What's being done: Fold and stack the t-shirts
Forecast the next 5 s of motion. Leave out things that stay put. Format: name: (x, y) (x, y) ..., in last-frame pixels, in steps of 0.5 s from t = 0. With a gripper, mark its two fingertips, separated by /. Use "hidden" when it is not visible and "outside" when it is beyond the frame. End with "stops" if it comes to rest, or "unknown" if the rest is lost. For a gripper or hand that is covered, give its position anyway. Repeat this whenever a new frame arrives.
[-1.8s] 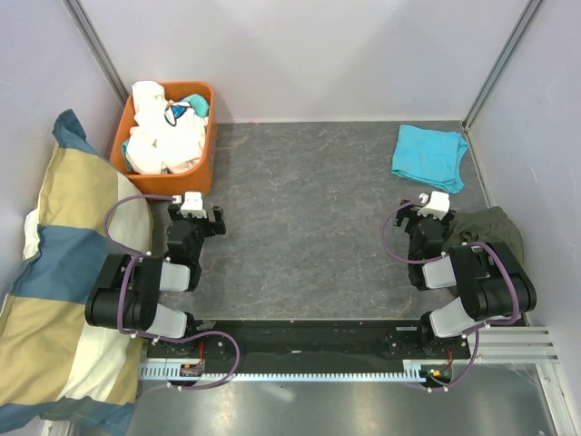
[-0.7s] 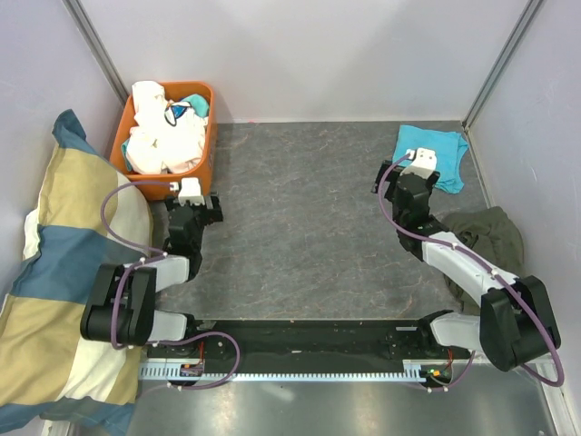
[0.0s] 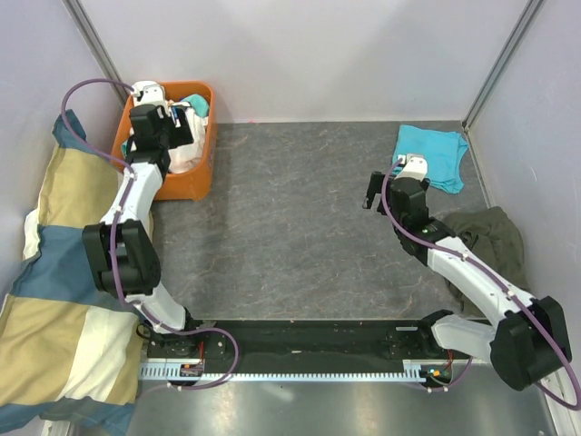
white t-shirt with daisy print: (166, 134) (166, 134) (166, 134) (166, 134) (173, 115) (211, 131) (278, 204) (280, 227) stops
robot's left gripper: (160, 133)/(188, 128) (167, 138)/(193, 134) (155, 121)/(181, 116) (168, 130)/(168, 130) (164, 92)/(164, 92) (219, 26)/(219, 26) (269, 128)/(269, 128) (290, 159)/(290, 159) (292, 159)/(292, 159) (291, 155)/(291, 155) (285, 154)/(285, 154)
robot's right gripper: (369, 190)/(400, 194) (373, 203)/(404, 207) (371, 208)/(402, 212) (370, 210)/(400, 213) (372, 206)/(403, 210) (374, 205)/(405, 209) (390, 200)/(422, 208) (360, 212)/(389, 212) (308, 250)/(333, 237) (294, 245)/(318, 232) (284, 240)/(304, 228)

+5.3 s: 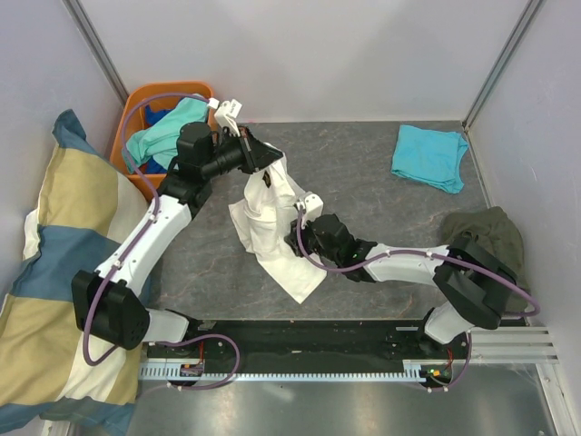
white t-shirt with daisy print: (280, 226) (276, 223) (295, 225) (295, 226) (297, 226) (298, 213) (287, 177) (293, 208) (290, 233) (309, 222) (307, 223)
robot's left gripper: (281, 153)/(281, 153) (266, 148)/(266, 148) (259, 156)/(280, 159) (260, 237)/(280, 239) (257, 242)/(279, 242) (272, 231)/(272, 231) (214, 140)/(214, 140) (200, 185)/(200, 185) (269, 157)/(269, 157) (294, 160)/(314, 171) (247, 179)/(275, 189)
robot's right gripper: (285, 238)/(291, 235) (309, 206)/(309, 206) (356, 186)/(356, 186) (361, 188)/(361, 188) (357, 190)/(357, 190) (361, 190)/(361, 190) (396, 171)/(396, 171) (438, 174)/(438, 174) (394, 214)/(394, 214) (375, 229)/(375, 229) (363, 224)/(363, 224)

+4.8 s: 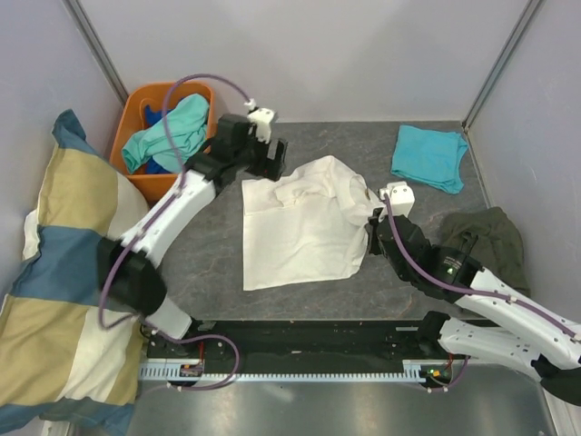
robot's left gripper: (258, 156)/(286, 168) (241, 230)/(268, 237) (236, 231)/(263, 238) (238, 232)/(265, 238) (237, 231)/(264, 238) (235, 235)/(263, 241) (235, 236)/(262, 242) (234, 236)/(262, 242) (234, 238)/(261, 244) (239, 244)/(266, 245) (241, 280)/(263, 276)
robot's right gripper: (368, 225)/(368, 225) (331, 228)/(331, 228) (319, 214)/(346, 209) (311, 233)/(335, 226) (289, 227)/(304, 219) (288, 223)/(300, 216) (294, 219)/(306, 213) (296, 219)/(302, 216) (300, 216)/(300, 216) (314, 196)/(314, 196) (326, 202)/(326, 202)

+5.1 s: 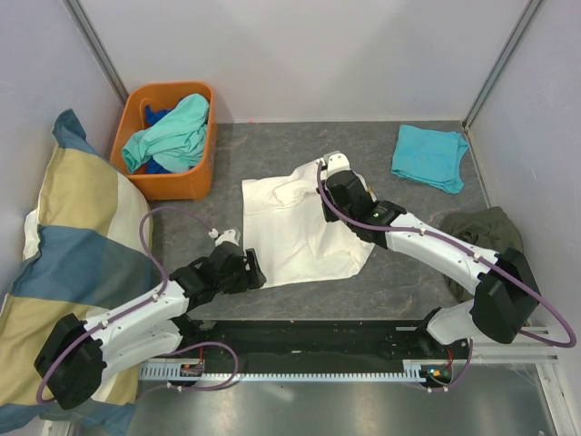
white t-shirt with daisy print: (307, 223) (307, 223) (307, 222) (307, 221) (307, 223) (307, 223) (307, 223) (308, 223) (301, 218) (288, 221) (290, 201)
robot's left gripper: (242, 282)/(264, 278) (248, 284)/(253, 282) (250, 279)/(250, 279) (238, 286)/(259, 280) (239, 294)/(253, 289) (238, 292)/(247, 289) (243, 288)/(250, 286) (246, 281)/(246, 281) (238, 175)/(238, 175) (210, 158)/(210, 158) (244, 109)/(244, 109)
robot's right gripper: (326, 202)/(326, 202) (329, 203)/(329, 203) (332, 201)/(332, 201) (335, 198)/(335, 198) (336, 201)/(336, 201) (338, 202)/(338, 202) (341, 201)/(341, 201) (345, 199)/(345, 199) (386, 175)/(386, 175) (434, 161)/(434, 161) (397, 121)/(397, 121)

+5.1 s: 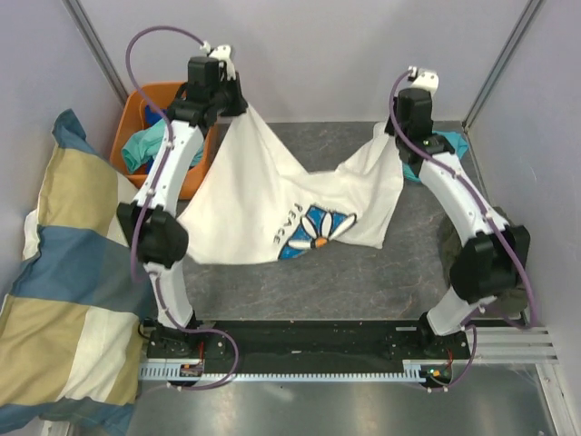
white t-shirt with daisy print: (290, 198) (308, 119) (316, 170) (325, 203) (339, 144) (344, 134) (339, 177) (336, 203) stops
robot's left gripper: (246, 104)/(246, 104) (232, 61)/(232, 61) (205, 98)/(205, 98) (229, 77)/(229, 77) (250, 61)/(250, 61) (218, 120)/(218, 120) (239, 214)/(239, 214) (228, 213)/(228, 213) (220, 219)/(220, 219) (212, 221)/(212, 221) (215, 160)/(215, 160)
robot's right gripper: (399, 117)/(399, 117) (454, 39)/(454, 39) (490, 88)/(490, 88) (458, 52)/(458, 52) (452, 20)/(452, 20) (475, 95)/(475, 95) (409, 206)/(409, 206) (402, 227)/(402, 227) (420, 258)/(420, 258) (431, 272)/(431, 272) (457, 159)/(457, 159)

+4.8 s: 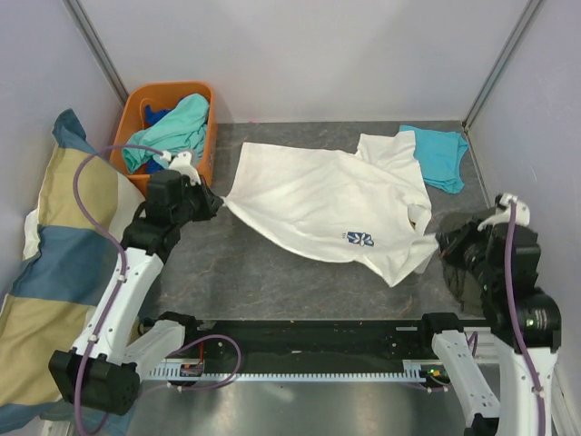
white t-shirt with daisy print: (336, 200) (327, 210) (318, 220) (324, 187) (334, 131) (334, 147) (328, 189) (327, 193) (327, 195) (328, 192) (327, 188)
robot's left gripper: (221, 200)/(221, 200) (193, 142)/(193, 142) (178, 154)/(178, 154) (251, 132)/(251, 132) (230, 60)/(230, 60) (234, 190)/(234, 190) (218, 202)/(218, 202) (211, 213)/(211, 213) (205, 219)/(205, 219) (201, 199)/(201, 199) (208, 185)/(208, 185)
robot's right gripper: (439, 234)/(439, 234) (481, 86)/(481, 86) (494, 96)/(494, 96) (405, 93)/(405, 93) (462, 7)/(462, 7) (395, 184)/(395, 184) (399, 223)/(399, 223) (409, 255)/(409, 255) (415, 263)/(415, 263) (417, 252)/(417, 252) (419, 230)/(419, 230)

